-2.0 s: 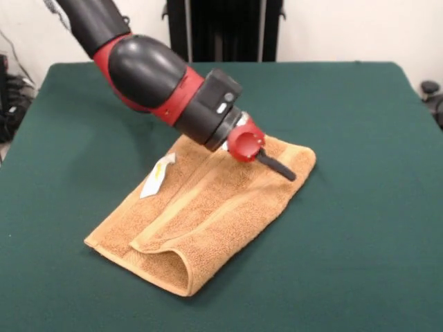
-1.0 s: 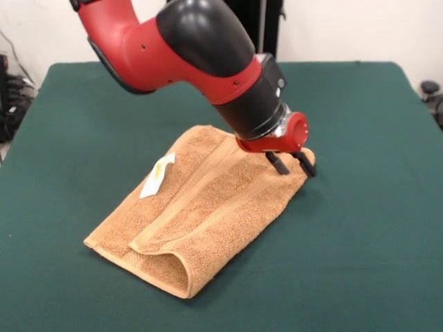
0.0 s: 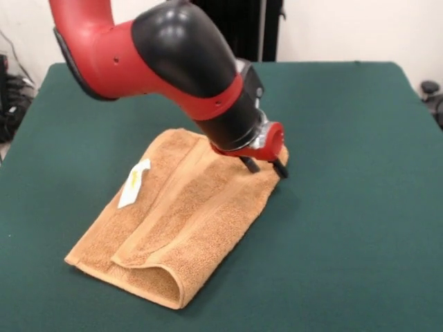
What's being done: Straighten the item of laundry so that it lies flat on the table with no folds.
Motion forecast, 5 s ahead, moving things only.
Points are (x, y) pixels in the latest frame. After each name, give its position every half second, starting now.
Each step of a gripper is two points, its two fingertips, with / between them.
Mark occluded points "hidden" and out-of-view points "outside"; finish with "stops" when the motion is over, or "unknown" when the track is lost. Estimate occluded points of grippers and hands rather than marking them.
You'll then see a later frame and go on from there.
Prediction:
orange towel: (177, 214) (156, 220) (150, 221) (130, 227) (113, 232) (107, 234) (105, 234) (105, 234) (104, 237) (84, 253) (70, 261)
black fingertip cap: (251, 165) (226, 165) (219, 165) (184, 159) (151, 157) (140, 156) hidden hidden (129, 160) (97, 169) (68, 163)
robot gripper: (284, 176)/(256, 171) (258, 178)/(230, 171) (251, 178)/(224, 170) (216, 173)/(188, 164) (184, 172)/(155, 163) (172, 173)/(144, 163) (170, 173)/(143, 161) (168, 173)/(144, 159) (165, 175)/(137, 163) (132, 186)/(99, 177) (104, 182)/(69, 172)

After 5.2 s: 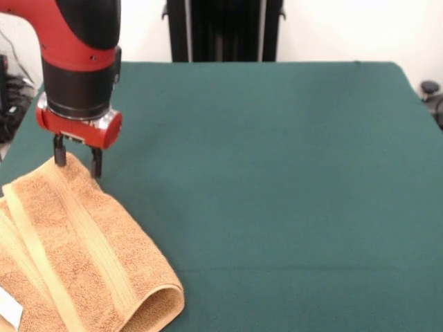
black fingertip cap: (60, 156) (53, 148) (40, 158) (30, 162) (24, 164) (24, 166) hidden hidden (30, 167) stops
robot gripper: (96, 177)/(61, 165) (88, 169)/(54, 157) (74, 180)/(41, 167) (64, 184)/(31, 171) (56, 186)/(25, 173) (53, 190)/(28, 173) (54, 190)/(30, 170) (51, 192)/(32, 170) (47, 193)/(35, 172) (43, 193)/(38, 173) (39, 194)/(39, 173)

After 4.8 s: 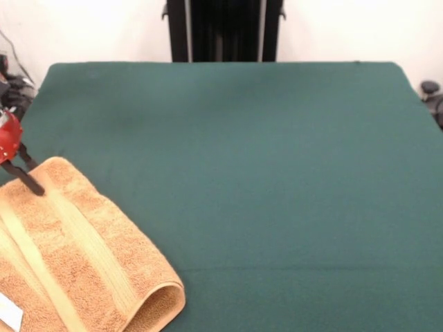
orange towel: (67, 264) (67, 264) (67, 264) (68, 264) (78, 267) (99, 266) stops
black fingertip cap: (33, 167) (35, 167) (37, 166) (41, 165) (73, 162) (193, 152) (234, 137) (235, 136) hidden hidden hidden
robot gripper: (42, 194)/(39, 173) (36, 194)/(41, 173) (34, 193)/(42, 173) (35, 194)/(45, 172) (73, 194)/(78, 168) (205, 172)/(202, 156) (250, 157)/(243, 140) (252, 156)/(241, 138) (253, 152)/(232, 138) (252, 150)/(226, 138) (246, 151)/(221, 138)

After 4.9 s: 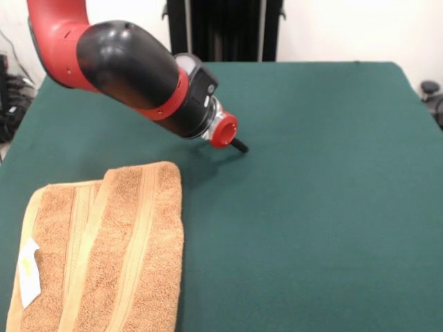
black fingertip cap: hidden hidden (148, 143) (116, 142) (115, 142) (128, 139) stops
robot gripper: (247, 151)/(221, 138) (239, 150)/(213, 139) (181, 158)/(152, 147) (147, 160)/(120, 147) (145, 160)/(118, 148) (96, 170)/(70, 153) (37, 175)/(12, 156) (18, 175)/(0, 156) (16, 174)/(0, 155) stops

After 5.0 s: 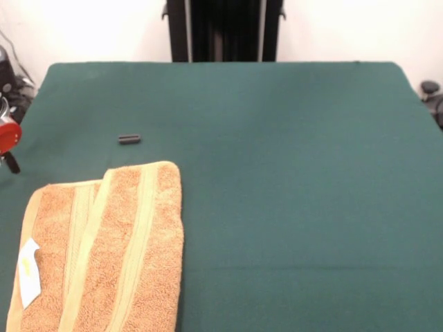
robot gripper: (17, 172)/(0, 154) (14, 173)/(0, 154) (9, 174)/(0, 154) (10, 175)/(0, 154) (14, 178)/(0, 155) (15, 177)/(1, 153) (49, 165)/(39, 142) (66, 159)/(60, 135) (72, 160)/(66, 136) (75, 161)/(69, 137) (75, 161)/(72, 137)

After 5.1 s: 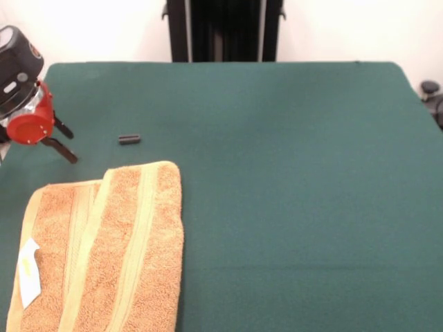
robot gripper: (75, 161)/(72, 137) (94, 147)/(90, 123) (126, 137)/(121, 112) (169, 137)/(163, 112) (201, 140)/(193, 115) (202, 153)/(195, 128) (197, 171)/(192, 146) (197, 170)/(192, 145) (192, 167)/(184, 143) (185, 165)/(173, 143) (183, 166)/(168, 144)

